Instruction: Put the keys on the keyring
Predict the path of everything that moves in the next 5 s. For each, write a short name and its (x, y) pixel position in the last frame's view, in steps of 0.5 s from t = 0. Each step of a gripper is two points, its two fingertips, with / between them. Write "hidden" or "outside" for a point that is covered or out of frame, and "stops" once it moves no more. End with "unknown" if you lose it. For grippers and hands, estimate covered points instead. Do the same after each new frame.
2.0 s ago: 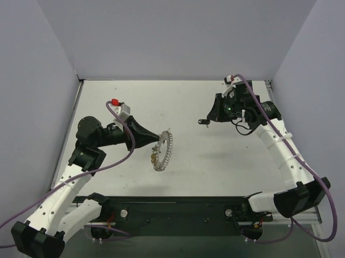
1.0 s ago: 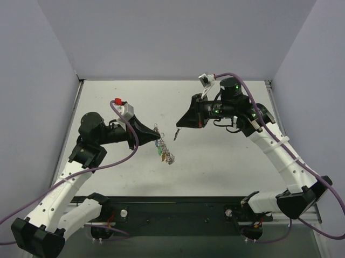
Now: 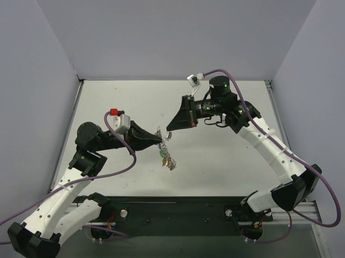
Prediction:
large metal keyring with coloured tags: (166, 150) (167, 152) (168, 153) (167, 153) (165, 154) (164, 152) (165, 151) (164, 144) (163, 137) stops
key with black tag: (169, 135) (168, 138) (167, 141) (167, 141) (168, 142) (168, 141) (168, 139) (167, 134) (166, 128) stops
robot's left gripper: (162, 139)/(162, 139) (161, 139)/(161, 139) (163, 140)/(163, 140) (162, 138)/(162, 138) (162, 140)/(162, 140) (161, 138)/(161, 138) (162, 136)/(162, 136) (162, 130)/(162, 130) (160, 123)/(160, 123) (162, 121)/(162, 121) (161, 117)/(161, 117)
robot's right gripper: (166, 129)/(167, 128) (166, 133)/(166, 133) (165, 135)/(165, 135) (164, 137)/(165, 137) (165, 136)/(165, 136) (164, 134)/(164, 134) (161, 132)/(161, 132) (160, 127)/(161, 126) (161, 122)/(162, 122) (157, 119)/(159, 119) (155, 118)/(158, 117)

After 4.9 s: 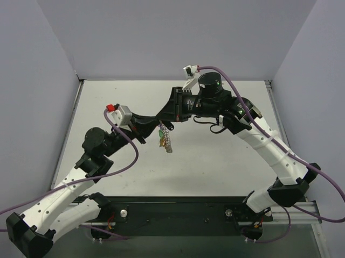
large metal keyring with coloured tags: (164, 135) (162, 129) (161, 130) (154, 133) (146, 121) (153, 126) (154, 127) (151, 126) (149, 134) (150, 147) (147, 149)
key with black tag: (168, 125) (170, 136) hidden (175, 120) (175, 120) (175, 120) (175, 120) (178, 122) (179, 123) (172, 143) (170, 149)
robot's left gripper: (161, 117)/(161, 117) (158, 115)/(158, 115) (157, 116)/(157, 116) (148, 120)/(148, 120) (144, 111)/(144, 111) (146, 114)/(146, 114) (146, 114)/(146, 114) (144, 114)/(144, 114) (144, 123)/(144, 123) (146, 138)/(146, 138) (143, 137)/(143, 137)
robot's right gripper: (156, 118)/(158, 117) (153, 124)/(159, 122) (158, 121)/(170, 117) (183, 109)/(196, 109) (176, 114)/(185, 113) (175, 117)/(182, 116) (176, 118)/(179, 118) (179, 122)/(180, 122) (180, 111)/(181, 111) (171, 128)/(172, 128) (172, 136)/(182, 133)

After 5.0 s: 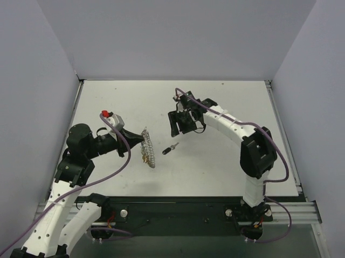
large metal keyring with coloured tags: (147, 149) (147, 148) (146, 148) (146, 148) (146, 148) (149, 150) (153, 153) (155, 153) (155, 152) (153, 151) (152, 152)
key with black tag: (170, 149) (170, 149) (170, 149) (169, 149) (171, 149) (167, 142) (162, 138) (157, 141) (155, 140) (155, 141) (156, 143)
robot's left gripper: (143, 137)/(143, 137) (142, 136)/(142, 136) (142, 136)/(142, 136) (141, 137)/(141, 137) (142, 138)/(142, 138) (144, 138)/(144, 138) (149, 143)/(149, 143) (150, 142)/(150, 142) (150, 142)/(150, 142) (148, 140)/(148, 140) (148, 141)/(148, 141)
robot's right gripper: (172, 136)/(182, 133) (167, 141)/(173, 141) (168, 146)/(173, 146) (170, 147)/(172, 147) (172, 145)/(174, 145) (172, 123)/(174, 123) (161, 129)/(162, 129) (154, 133)/(155, 132) (151, 134)/(152, 134) stops

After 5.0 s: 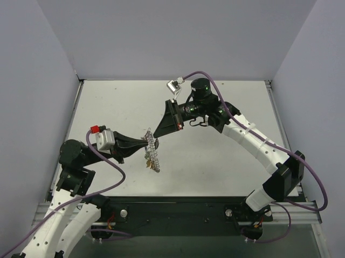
large metal keyring with coloured tags: (152, 152) (151, 153) (150, 155) (150, 154) (150, 153) (150, 152) (149, 150) (146, 145) (146, 142) stops
key with black tag: (156, 143) (154, 144) (154, 145) (153, 145) (151, 145) (151, 143) (151, 137) (149, 133) (149, 133) stops
robot's left gripper: (148, 142)/(148, 142) (148, 143)/(148, 143) (146, 144)/(146, 144) (145, 142)/(145, 142) (145, 142)/(145, 142) (144, 139)/(144, 139) (144, 133)/(144, 133) (142, 129)/(142, 129) (141, 128)/(141, 128) stops
robot's right gripper: (153, 136)/(154, 136) (150, 138)/(150, 138) (149, 139)/(149, 139) (148, 141)/(148, 141) (147, 139)/(148, 139) (147, 137)/(147, 137) (147, 131)/(147, 131) (147, 125)/(148, 125) stops

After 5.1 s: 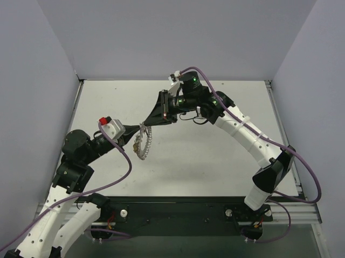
large metal keyring with coloured tags: (143, 141) (144, 142) (146, 142) (145, 145) (143, 147) (141, 137) (141, 136) (141, 134) (140, 137) stops
key with black tag: (146, 131) (147, 133) (147, 137) (151, 144) (160, 147) (162, 147) (162, 148) (162, 148) (161, 150) (160, 154) (161, 154)
robot's left gripper: (139, 126)/(139, 126) (139, 128)/(139, 128) (140, 131)/(140, 131) (139, 133)/(139, 133) (137, 135)/(137, 135) (133, 124)/(133, 124) (136, 124)/(136, 124) (136, 124)/(136, 124) (135, 124)/(135, 124) (135, 124)/(135, 124) (135, 127)/(135, 127)
robot's right gripper: (145, 123)/(146, 124) (147, 125)/(148, 126) (148, 127)/(148, 127) (153, 127)/(154, 127) (160, 130)/(166, 131) (161, 146)/(173, 142) (159, 149)/(168, 144) (156, 149)/(163, 145) (159, 152)/(161, 151) (163, 152)/(165, 151) (162, 147)/(168, 143)

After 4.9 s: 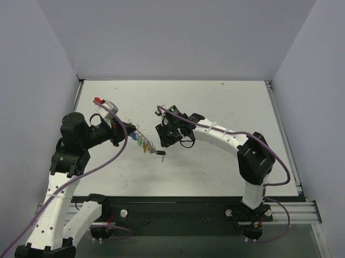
large metal keyring with coloured tags: (141, 138) (141, 136) (142, 139) (140, 138) (140, 139) (143, 142) (151, 151) (155, 156) stops
key with black tag: (161, 154) (161, 154) (161, 154) (162, 151) (166, 145) (169, 144) (162, 145) (159, 148) (159, 151) stops
robot's left gripper: (135, 127)/(135, 127) (135, 127)/(135, 127) (135, 127)/(135, 127) (135, 128)/(135, 128) (135, 128)/(135, 128) (138, 132)/(138, 132) (148, 141)/(148, 141) (151, 144)/(151, 144) stops
robot's right gripper: (163, 145)/(167, 143) (162, 149)/(169, 146) (162, 153)/(168, 151) (164, 154)/(165, 153) (168, 147)/(169, 147) (168, 140)/(169, 139) (163, 144)/(164, 143) (158, 144)/(158, 143) (157, 147)/(157, 146) (157, 148)/(157, 147) (157, 150)/(157, 149)

